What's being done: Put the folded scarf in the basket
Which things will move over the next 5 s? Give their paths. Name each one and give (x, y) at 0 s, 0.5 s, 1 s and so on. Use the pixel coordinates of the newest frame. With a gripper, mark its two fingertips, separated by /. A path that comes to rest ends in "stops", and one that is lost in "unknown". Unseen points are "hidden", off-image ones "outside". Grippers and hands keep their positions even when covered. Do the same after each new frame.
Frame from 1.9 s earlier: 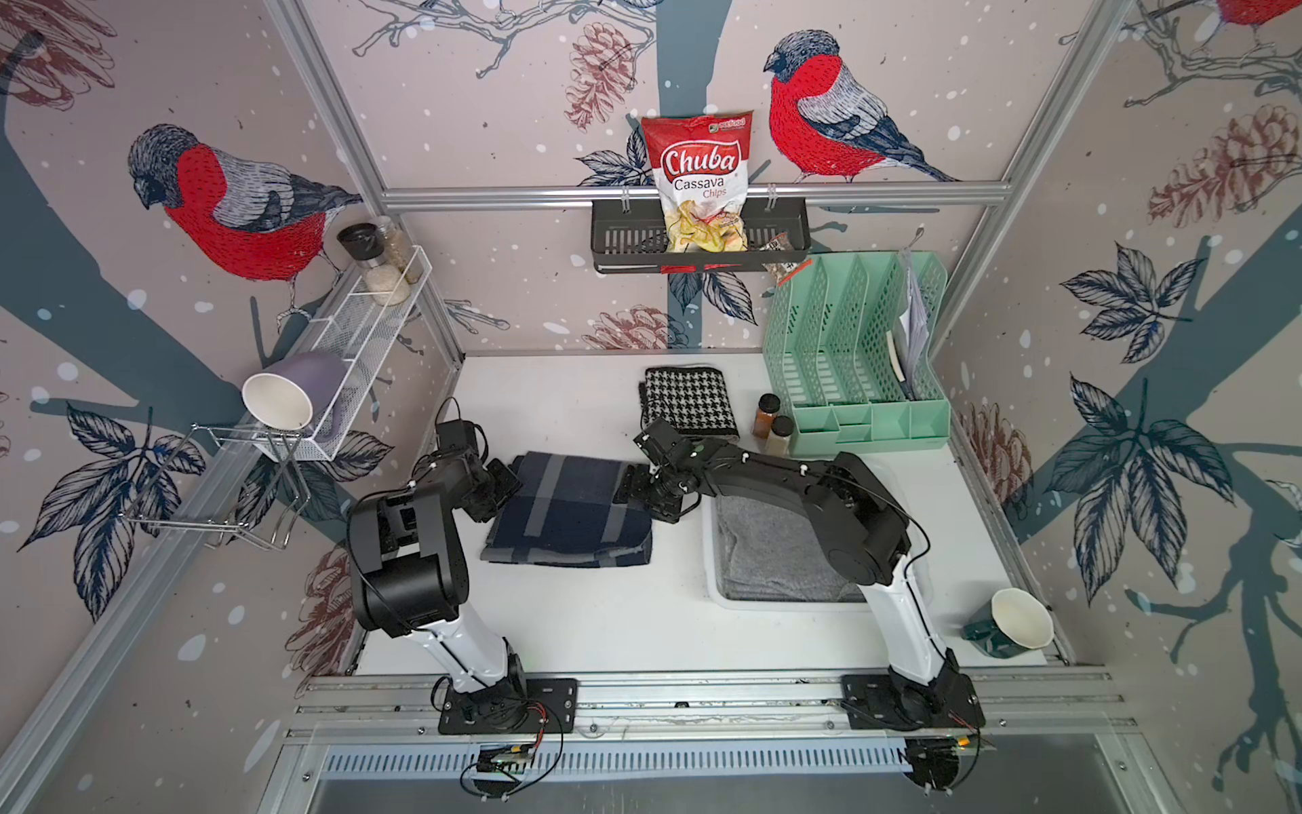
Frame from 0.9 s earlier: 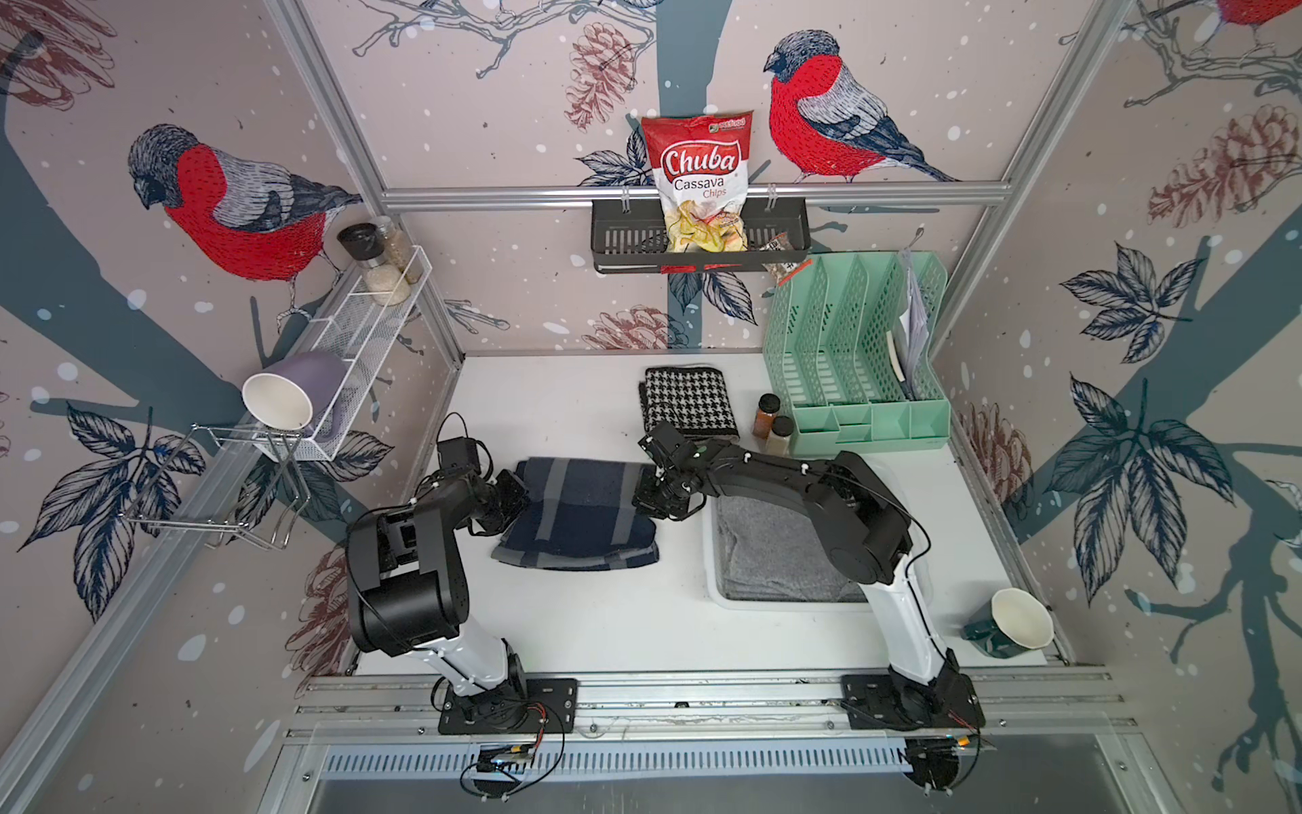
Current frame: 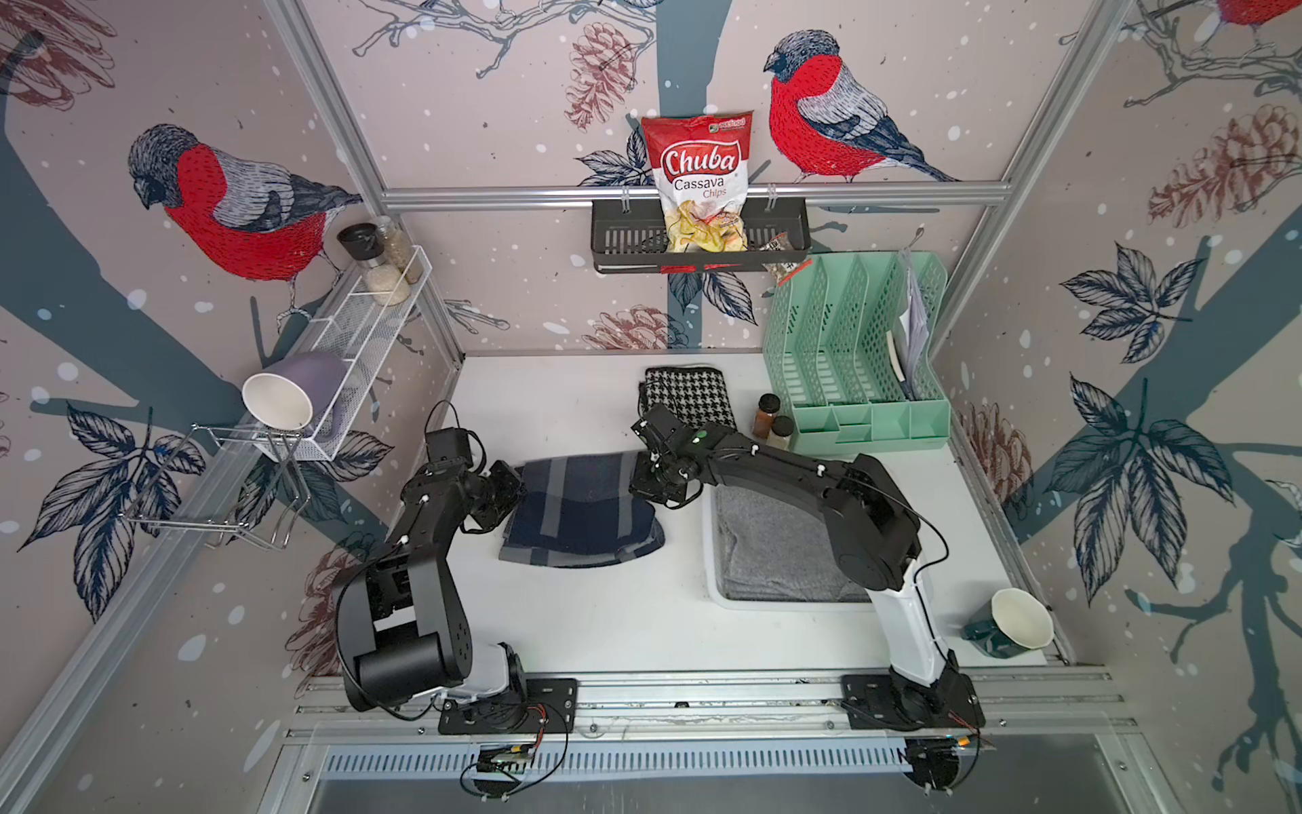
navy plaid folded scarf: (582, 509) (584, 503) (593, 494) (645, 498) (722, 506) (795, 530) (810, 535) stops
robot's left gripper: (524, 494)/(525, 491) (523, 491)/(525, 489) (535, 479)/(537, 477) (598, 473)/(600, 471) (679, 487)/(682, 485) (741, 509)/(744, 507) (753, 517)/(756, 516) (756, 515)/(759, 514) (749, 519)/(752, 517) (722, 511)/(754, 503) (747, 525)/(760, 522)
robot's right gripper: (634, 493)/(637, 494) (632, 481)/(635, 482) (637, 470)/(640, 471) (682, 475)/(685, 476) (770, 485)/(774, 486) (834, 501)/(838, 503) (860, 514)/(863, 516) (866, 518)/(869, 520) (868, 521)/(872, 523) (867, 501)/(900, 519) (863, 523)/(879, 534)

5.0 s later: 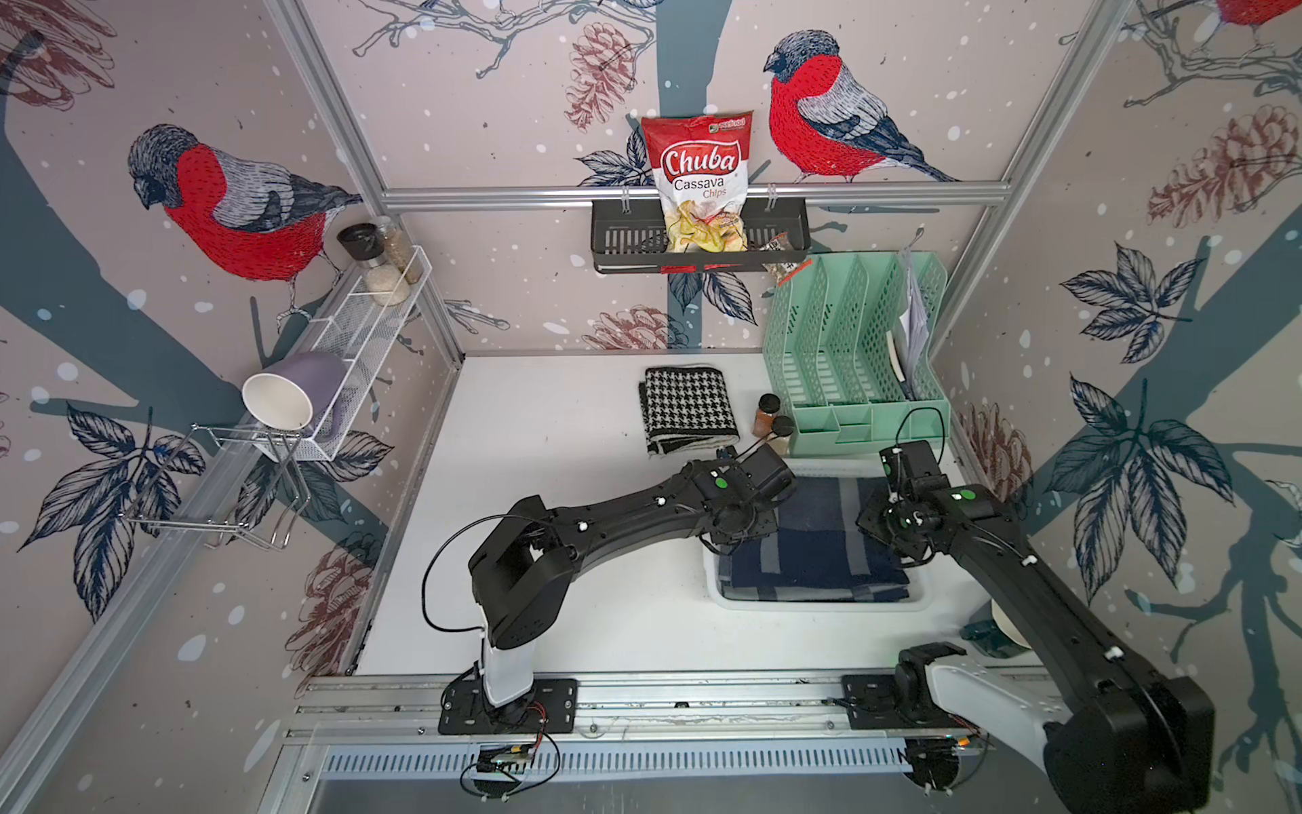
houndstooth folded scarf: (688, 407) (688, 407) (688, 407) (688, 407) (688, 407) (688, 407) (688, 407) (684, 409) (657, 413) (619, 430) (590, 460)
robot's left gripper: (746, 525)/(758, 523) (740, 523)/(757, 519) (695, 457)/(716, 446) (629, 407)/(642, 395) (631, 382)/(640, 373) (635, 388)/(643, 380) (640, 387)/(642, 386) (634, 391)/(634, 390) (602, 416)/(602, 416) (564, 451)/(565, 450) (545, 501)/(546, 500)
robot's right gripper: (864, 524)/(880, 535) (865, 520)/(884, 533) (846, 471)/(870, 485) (818, 468)/(841, 479) (817, 472)/(840, 484) (814, 471)/(837, 483) (812, 473)/(836, 485) (811, 473)/(835, 485) (806, 472)/(828, 484) (791, 475)/(813, 485) (753, 479)/(775, 485)

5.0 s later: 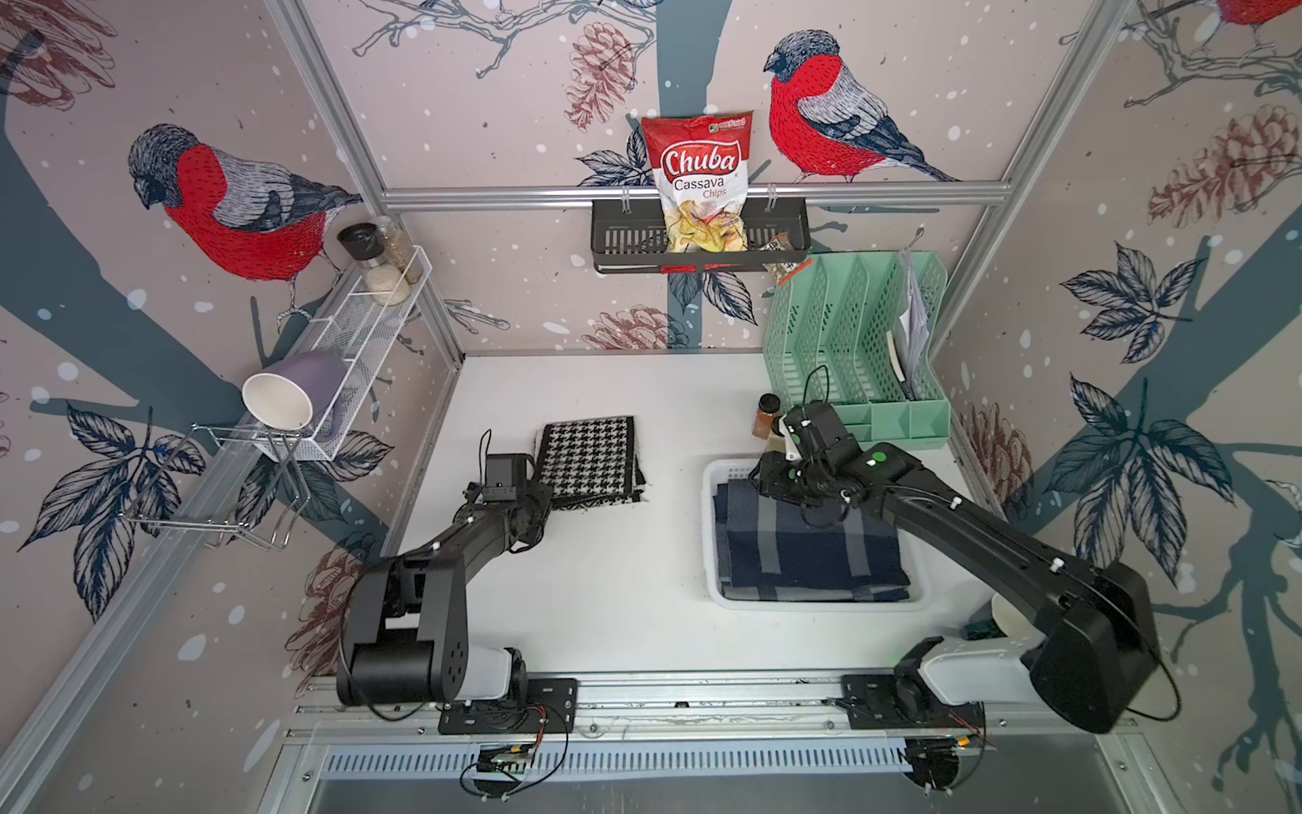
houndstooth folded scarf: (588, 462) (576, 491) stops
robot's left gripper: (544, 506)/(545, 505) (534, 544)/(535, 542) (538, 558)/(538, 556) (538, 554)/(547, 526) (522, 515)/(538, 486) (504, 540)/(528, 503) (518, 531)/(537, 500) (531, 526)/(543, 506) (543, 517)/(548, 507) (545, 516)/(552, 502) (549, 509)/(551, 506)
robot's right gripper: (748, 478)/(771, 485) (690, 492)/(713, 494) (654, 503)/(677, 502) (646, 499)/(672, 498) (631, 490)/(665, 489) (611, 485)/(644, 486) (605, 496)/(636, 498) (592, 497)/(620, 500) (600, 501)/(612, 503) stops

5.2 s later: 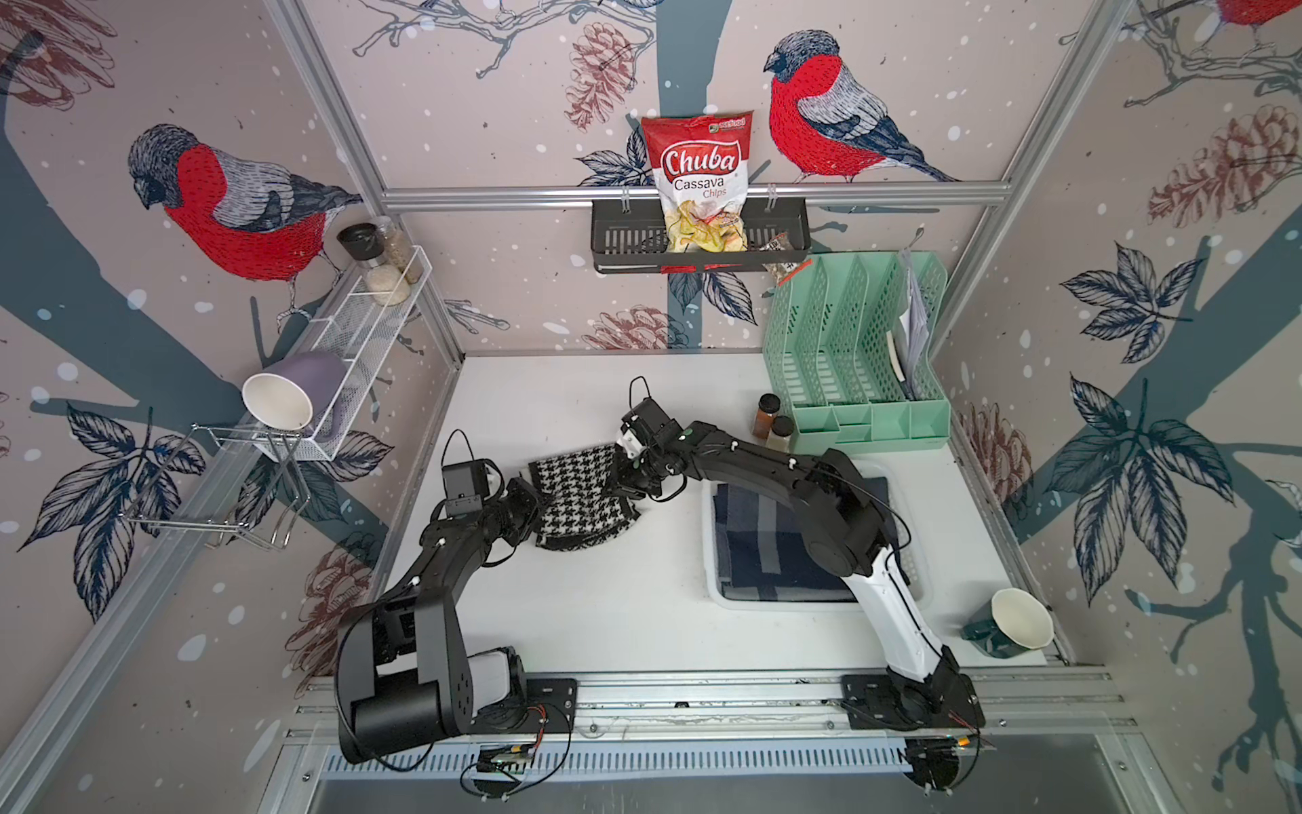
navy plaid folded scarf: (812, 539) (812, 539) (812, 539) (812, 539) (812, 539) (812, 539) (812, 539) (812, 539) (812, 539) (801, 539) (776, 537)
houndstooth folded scarf: (582, 497) (621, 491) (673, 490) (763, 509) (807, 526) (812, 529) (811, 529) (810, 529) (810, 529) (799, 528) (774, 526)
white plastic basket: (810, 531) (810, 531) (810, 531) (810, 531) (810, 531) (810, 531) (810, 531) (810, 531) (810, 531) (800, 531) (775, 529)
robot's left gripper: (551, 500)/(552, 497) (569, 483)/(571, 480) (640, 487)/(643, 484) (738, 504)/(741, 501) (769, 522)/(773, 520) (770, 528)/(774, 526) (746, 533)/(768, 522) (744, 544)/(760, 537) (738, 526)/(764, 516) (673, 461)/(718, 436) (570, 473)/(616, 444)
robot's right gripper: (602, 493)/(605, 494) (621, 480)/(625, 482) (689, 492)/(694, 493) (785, 512)/(789, 514) (829, 529)/(834, 532) (837, 537)/(841, 540) (839, 520)/(870, 539) (846, 528)/(874, 547) (849, 506)/(882, 529) (861, 430)/(909, 463) (912, 462)/(950, 507)

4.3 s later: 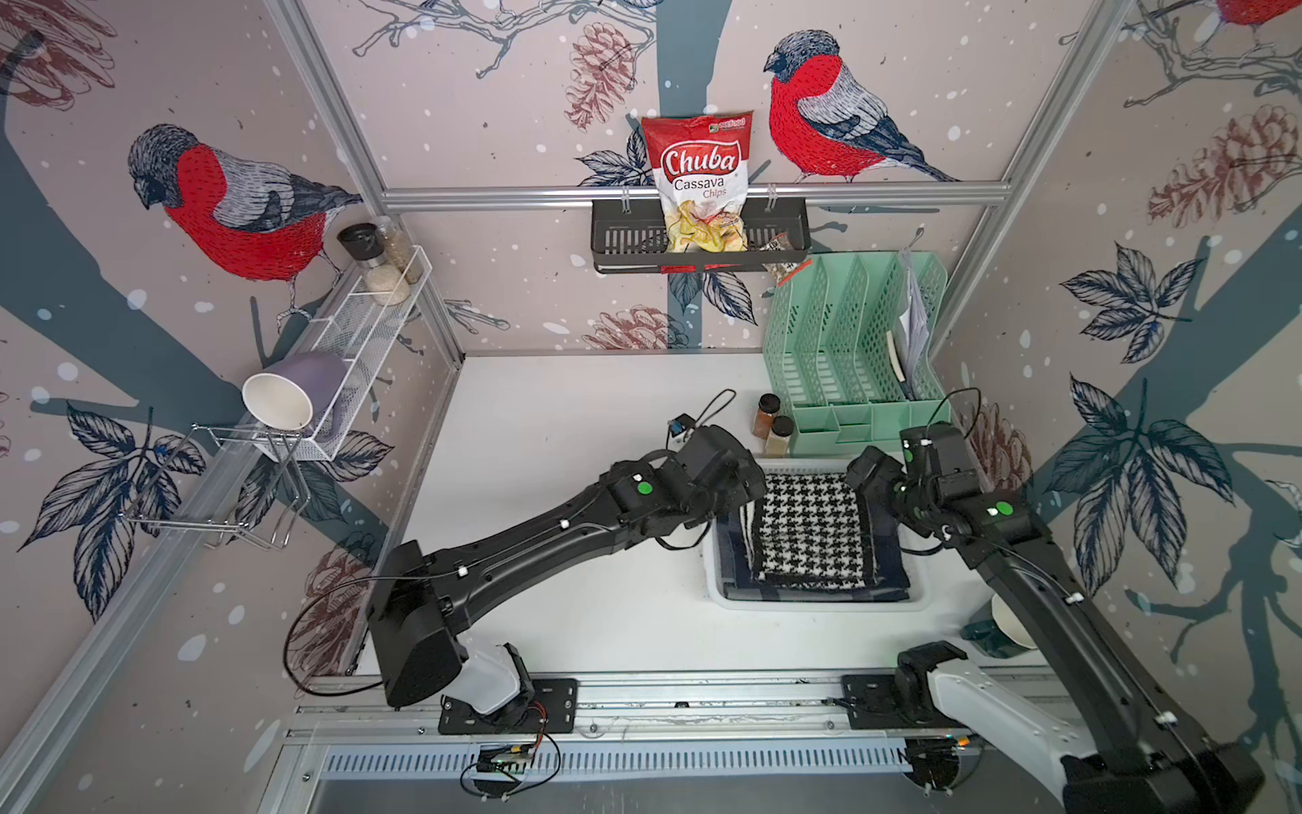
navy plaid folded scarf: (812, 539) (786, 538) (760, 537) (734, 535) stops
houndstooth folded scarf: (810, 529) (784, 527) (758, 525) (732, 523) stops
white plastic basket: (810, 531) (785, 530) (760, 528) (734, 527) stops
robot's left gripper: (712, 495)/(760, 471) (600, 449)/(647, 422) (569, 487)/(614, 458) (569, 489)/(613, 460) (526, 463)/(576, 437) (461, 473)/(510, 441) (455, 487)/(496, 459) (468, 483)/(508, 460) (492, 468)/(536, 456) stops
robot's right gripper: (850, 465)/(898, 499) (922, 418)/(967, 459) (881, 485)/(908, 524) (807, 484)/(836, 519) (880, 403)/(919, 441) (916, 409)/(964, 442) (911, 431)/(961, 462) (908, 428)/(959, 456) (901, 437)/(953, 465) (889, 457)/(941, 480) (881, 446)/(934, 464)

